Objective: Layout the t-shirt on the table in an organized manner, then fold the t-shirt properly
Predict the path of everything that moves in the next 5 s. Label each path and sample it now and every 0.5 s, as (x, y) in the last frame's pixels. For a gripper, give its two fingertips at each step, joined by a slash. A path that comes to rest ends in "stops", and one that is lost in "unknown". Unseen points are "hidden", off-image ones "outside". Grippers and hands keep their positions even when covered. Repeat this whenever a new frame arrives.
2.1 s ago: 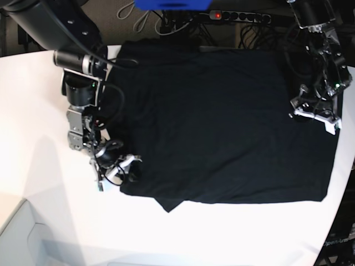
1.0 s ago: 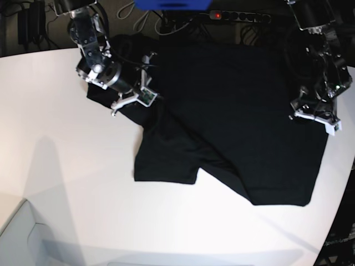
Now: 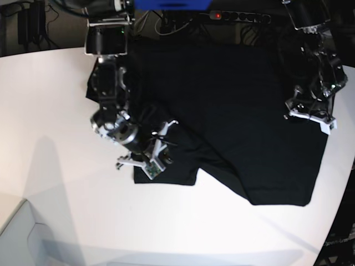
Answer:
black t-shirt: (221, 111) (219, 112) (212, 116) (212, 116) (210, 119) (207, 121) (203, 123) (197, 131) (183, 140) (178, 142) (180, 142)
robot's left gripper: (303, 114)/(290, 122) (302, 113)/(290, 121) (303, 115)/(291, 122) (303, 115)/(291, 122) (302, 114)/(290, 122) (310, 130)/(297, 137) (319, 125)/(307, 133) (317, 130)/(305, 139) (313, 130)/(301, 139) (311, 96)/(298, 104) (312, 96)/(300, 104)
robot's right gripper: (169, 162)/(163, 167) (153, 177)/(152, 177) (91, 219)/(91, 219) (132, 167)/(132, 167) (122, 188)/(122, 188) (88, 225)/(87, 225) (111, 154)/(111, 154) (114, 157)/(113, 157) (87, 185)/(86, 185) (67, 170)/(66, 170) (67, 130)/(67, 129)

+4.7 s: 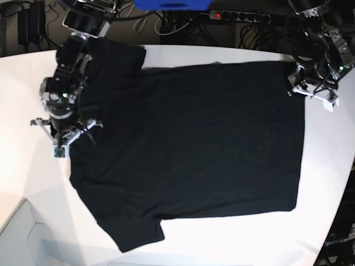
black t-shirt: (177, 142) (181, 142) (182, 142) (182, 142) (182, 142) (182, 142) (182, 142) (182, 142) (182, 142) (183, 143) (183, 148)
robot's left gripper: (302, 85)/(290, 93) (313, 102)/(301, 109) (328, 119)/(314, 124) (335, 86)/(317, 95) (323, 77)/(305, 87) (318, 84)/(307, 91) (317, 85)/(309, 89) (311, 87)/(310, 88) (311, 88)/(310, 88) (311, 88)/(311, 88) (318, 94)/(318, 95)
robot's right gripper: (70, 148)/(70, 148) (69, 118)/(69, 118) (85, 86)/(76, 88) (90, 59)/(71, 66) (91, 55)/(71, 62) (91, 54)/(71, 61) (93, 50)/(73, 58) (102, 53)/(81, 60) (104, 53)/(83, 60) (111, 59)/(105, 61) (97, 64)/(96, 64)

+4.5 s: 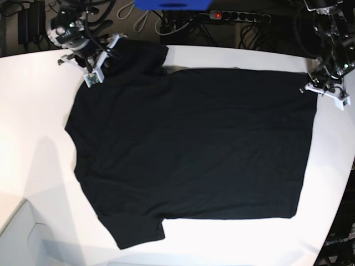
black t-shirt: (183, 143) (183, 148) (184, 153) (184, 158) (185, 163) (185, 166) stops
robot's left gripper: (311, 88)/(311, 88) (318, 94)/(318, 95) (324, 110)/(323, 110) (322, 130)/(321, 130) (316, 140)/(316, 141) (313, 153)/(313, 153) (316, 156)/(316, 157) (313, 158)/(313, 158) (322, 146)/(311, 158) (335, 127)/(322, 144) (327, 122)/(313, 138)
robot's right gripper: (111, 59)/(105, 61) (97, 64)/(96, 64) (94, 99)/(93, 99) (96, 123)/(95, 124) (94, 134)/(93, 134) (96, 142)/(95, 142) (95, 149)/(94, 150) (97, 150)/(96, 150) (95, 146)/(76, 149) (92, 119)/(72, 121) (87, 115)/(81, 116)

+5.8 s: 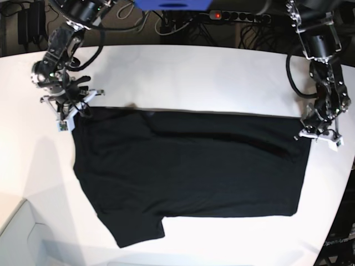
black t-shirt: (183, 166) (177, 152) (174, 165) (176, 160) (175, 154) (172, 148) (171, 132) (175, 120) (177, 117) stops
robot's left gripper: (306, 133)/(304, 135) (306, 137)/(305, 137) (317, 146)/(316, 147) (316, 132)/(314, 133) (313, 129)/(312, 130) (311, 118)/(310, 119) (309, 104)/(308, 105) (314, 83)/(313, 84) (317, 74)/(305, 81) (340, 101)/(327, 113) (333, 163)/(318, 174)
robot's right gripper: (87, 111)/(83, 111) (68, 118)/(66, 119) (58, 119)/(55, 120) (57, 129)/(54, 130) (55, 127)/(52, 127) (48, 104)/(46, 104) (51, 82)/(49, 82) (63, 69)/(60, 70) (62, 61)/(47, 62) (50, 89)/(33, 88) (94, 169)/(78, 171)

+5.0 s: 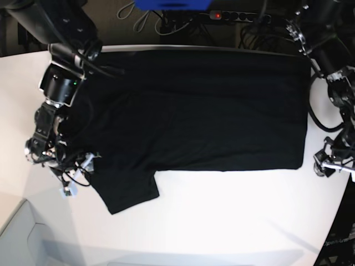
black t-shirt: (175, 116) (175, 116) (175, 116) (175, 116) (175, 116) (174, 114) (177, 112) (177, 97) (178, 83) (178, 79) (177, 78)
robot's left gripper: (333, 163)/(318, 174) (325, 161)/(310, 170) (324, 159)/(309, 169) (310, 160)/(295, 168) (298, 167)/(281, 172) (290, 169)/(289, 169) (303, 161)/(303, 162) (309, 145)/(308, 146) (322, 116)/(321, 116) (320, 94)/(320, 95) (313, 80)/(313, 81)
robot's right gripper: (94, 169)/(78, 171) (100, 179)/(84, 180) (92, 173)/(76, 171) (84, 168)/(83, 168) (85, 168)/(84, 168) (81, 169)/(80, 169) (68, 166)/(67, 166) (69, 133)/(68, 134) (62, 110)/(61, 110) (65, 97)/(64, 97) (67, 88)/(66, 88)

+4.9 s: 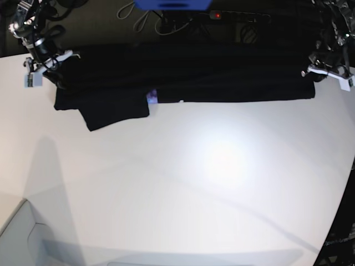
black t-shirt: (177, 76) (177, 85) (177, 95) (176, 95) (176, 95) (177, 95) (178, 93) (180, 91) (180, 89) stops
robot's left gripper: (316, 81)/(315, 81) (309, 84)/(308, 84) (308, 98)/(307, 98) (307, 100)/(306, 100) (307, 99)/(307, 100) (307, 98)/(306, 99) (306, 99)/(306, 99) (305, 99)/(304, 99) (305, 99)/(304, 99) (303, 94)/(298, 97) (318, 83)/(302, 91)
robot's right gripper: (67, 89)/(66, 90) (72, 80)/(69, 80) (76, 111)/(64, 113) (64, 104)/(45, 105) (82, 144)/(60, 147) (105, 146)/(85, 149) (81, 141)/(80, 141) (83, 106)/(82, 106) (71, 105)/(70, 105) (74, 103)/(73, 103) (75, 104)/(74, 104)

